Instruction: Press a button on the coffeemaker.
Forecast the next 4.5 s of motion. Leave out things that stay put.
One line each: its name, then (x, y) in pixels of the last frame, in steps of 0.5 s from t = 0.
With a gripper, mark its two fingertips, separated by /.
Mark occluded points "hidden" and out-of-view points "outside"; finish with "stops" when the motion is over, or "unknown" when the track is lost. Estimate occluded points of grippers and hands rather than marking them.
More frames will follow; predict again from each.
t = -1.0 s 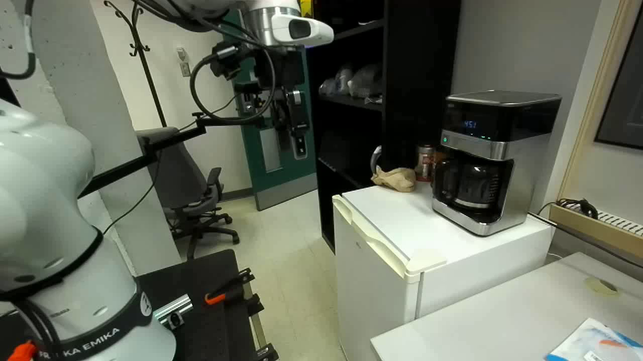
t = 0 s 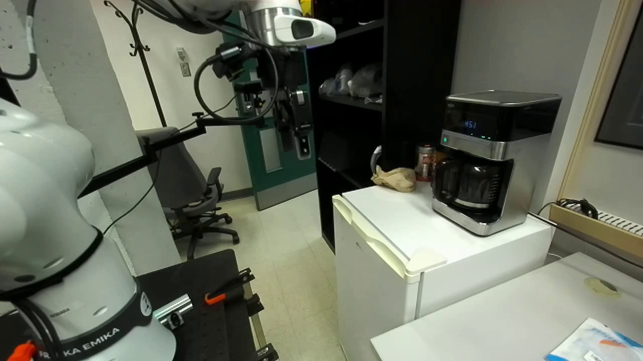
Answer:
gripper: (306, 158)/(291, 152) (344, 155)/(320, 154) (391, 144)/(364, 151) (426, 146)/(417, 150) (455, 147)/(455, 147) (468, 146)/(468, 146) (475, 144)/(475, 144) (483, 145)/(482, 145) stops

